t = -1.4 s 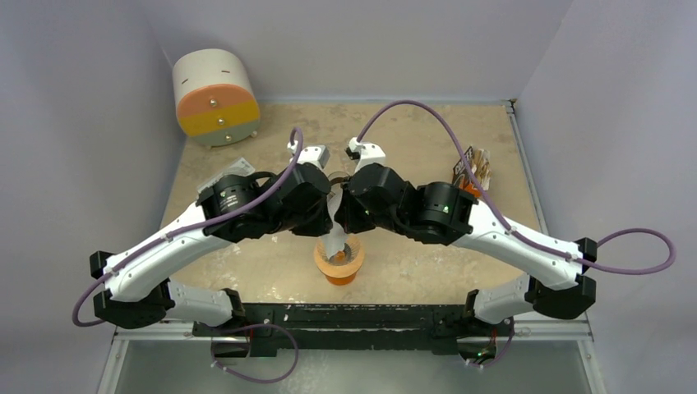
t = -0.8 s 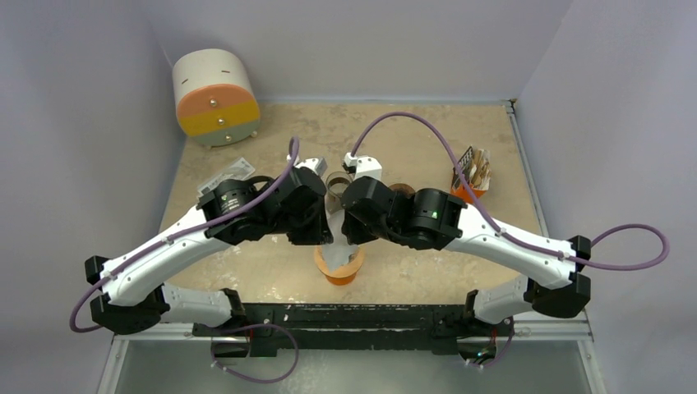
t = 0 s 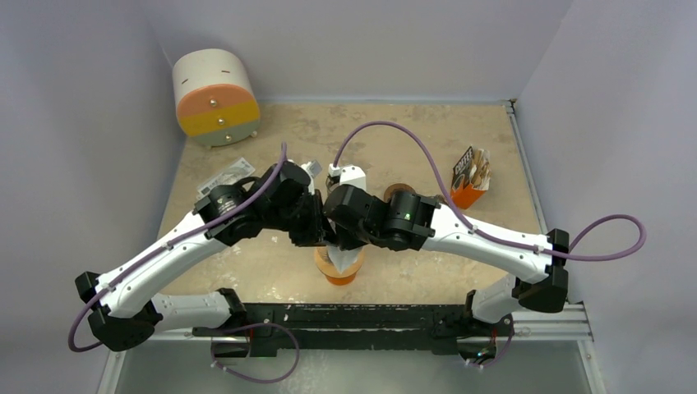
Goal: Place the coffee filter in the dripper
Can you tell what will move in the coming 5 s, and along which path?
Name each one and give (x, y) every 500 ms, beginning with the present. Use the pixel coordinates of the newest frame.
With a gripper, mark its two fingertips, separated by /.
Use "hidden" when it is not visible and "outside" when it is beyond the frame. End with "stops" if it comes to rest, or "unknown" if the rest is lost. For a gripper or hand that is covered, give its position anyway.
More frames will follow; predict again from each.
robot's left gripper: (337, 242)/(338, 241) (334, 242)/(335, 242) (331, 247)/(332, 247) (325, 248)/(333, 246) (296, 241)/(309, 239) (282, 241)/(295, 239) (282, 241)/(295, 238) (283, 241)/(297, 238) (284, 240)/(297, 238) (281, 239)/(295, 238) (279, 240)/(291, 240)
robot's right gripper: (339, 236)/(339, 236) (341, 242)/(341, 242) (339, 249)/(339, 249) (339, 251)/(339, 251) (338, 251)/(338, 251) (335, 253)/(340, 250) (330, 256)/(344, 248) (329, 256)/(345, 246) (338, 250)/(340, 249) (339, 241)/(339, 241) (340, 237)/(340, 237)

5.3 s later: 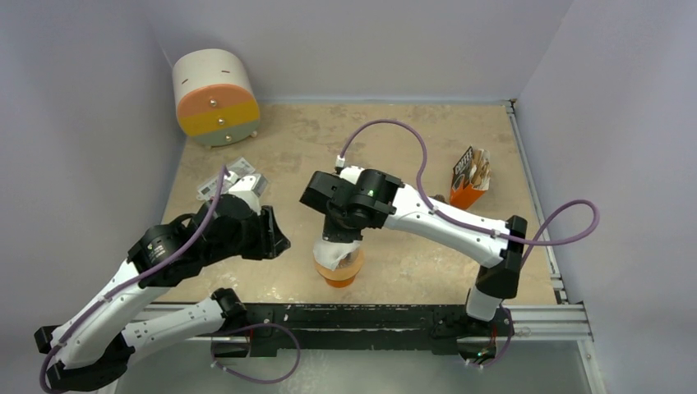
robot's left gripper: (277, 242)/(288, 243) (270, 242)/(282, 244) (263, 244)/(275, 246) (258, 246)/(270, 249) (258, 247)/(269, 250) (258, 247)/(269, 250) (259, 248)/(271, 250) (262, 248)/(273, 250) (257, 241)/(272, 243) (239, 221)/(271, 222) (229, 214)/(264, 214)
robot's right gripper: (333, 237)/(333, 237) (344, 246)/(344, 246) (341, 254)/(341, 254) (345, 258)/(345, 258) (342, 255)/(347, 257) (338, 254)/(346, 257) (336, 248)/(346, 251) (336, 240)/(350, 243) (349, 230)/(364, 231) (392, 240)/(397, 239) (400, 273)/(400, 273)

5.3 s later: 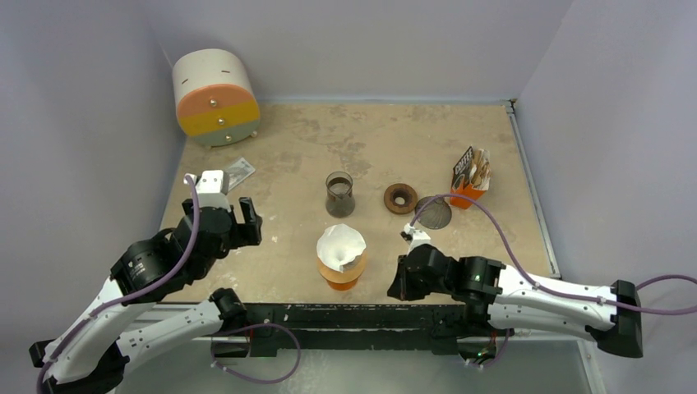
white paper coffee filter: (341, 247) (341, 247) (341, 247) (331, 241) (313, 229) (294, 221) (275, 213) (251, 204) (235, 197) stops
dripper with orange base: (341, 264) (341, 264) (341, 264) (332, 259) (315, 248) (298, 240) (280, 232) (259, 223) (246, 216) stops
smoky glass carafe: (340, 195) (340, 195) (340, 195) (340, 195) (340, 195) (334, 192) (326, 185) (316, 175) (309, 165) stops
robot's right gripper: (388, 292)/(388, 292) (367, 290)/(367, 290) (348, 289)/(348, 289) (335, 284)/(335, 284) (315, 274)/(315, 274) (295, 271)/(295, 271) (276, 266)/(276, 266) (256, 256)/(256, 256) (247, 246)/(247, 246) (259, 252)/(259, 252) (276, 254)/(276, 254)

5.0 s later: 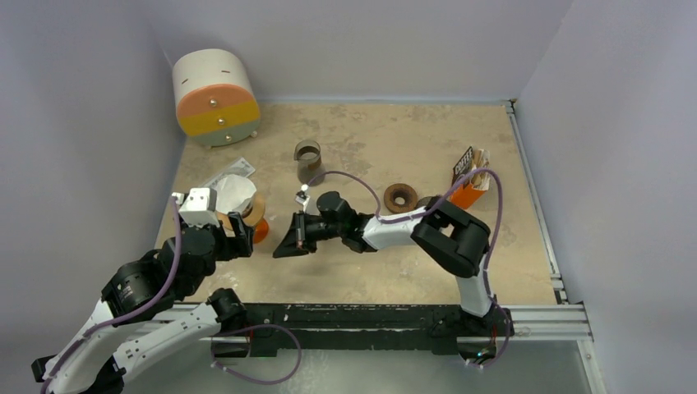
smoky glass carafe: (309, 163) (309, 163) (309, 163) (309, 163) (309, 163) (309, 163) (310, 167) (309, 171) (325, 179) (342, 191) (352, 215)
robot's left gripper: (220, 227)/(252, 227) (220, 227)/(253, 227) (219, 226)/(252, 226) (219, 226)/(251, 226) (218, 226)/(251, 225) (218, 226)/(251, 225) (216, 226)/(250, 225) (215, 226)/(249, 225) (217, 226)/(250, 226) (244, 219)/(277, 224) (277, 207)/(308, 216)
robot's right gripper: (274, 254)/(274, 254) (294, 224)/(294, 224) (311, 172)/(328, 169) (317, 153)/(341, 153) (313, 146)/(334, 146) (315, 154)/(328, 155) (318, 155)/(322, 155) (323, 158)/(323, 158) (337, 158)/(337, 158) (359, 179)/(359, 179) (369, 205)/(369, 205)

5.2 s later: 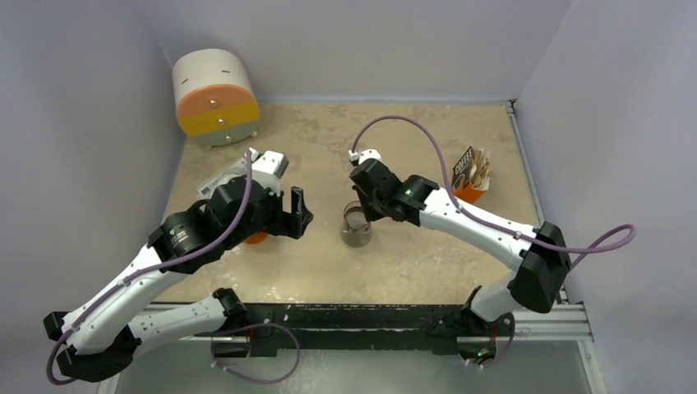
smoky glass carafe: (356, 224) (357, 237) stops
robot's right gripper: (369, 209)/(369, 209) (368, 221)/(368, 221) (368, 225)/(368, 225) (363, 225)/(371, 221) (358, 205)/(375, 199) (384, 190)/(400, 186) (397, 193)/(413, 191) (403, 195)/(420, 194) stops

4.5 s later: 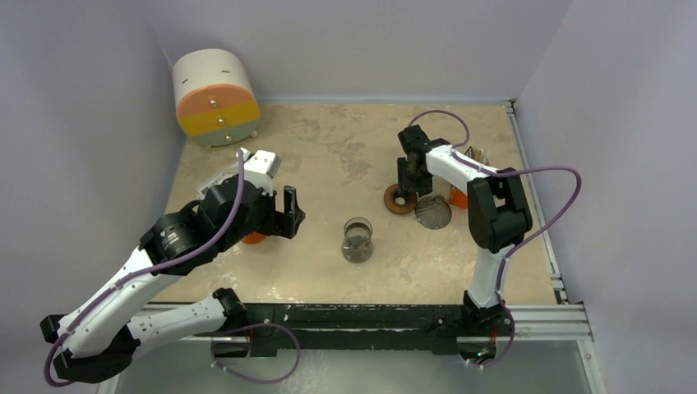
dark wooden ring: (400, 198) (400, 191) (400, 183) (401, 173) (385, 188) (366, 210) (359, 228) stops
robot's right gripper: (406, 195)/(419, 195) (408, 196)/(416, 196) (409, 192)/(417, 192) (411, 171)/(419, 171) (386, 183)/(395, 181) (371, 206)/(380, 202) (367, 224)/(375, 220) (368, 225)/(376, 221) (367, 225)/(374, 221) (365, 226)/(372, 223) (362, 227)/(378, 220)

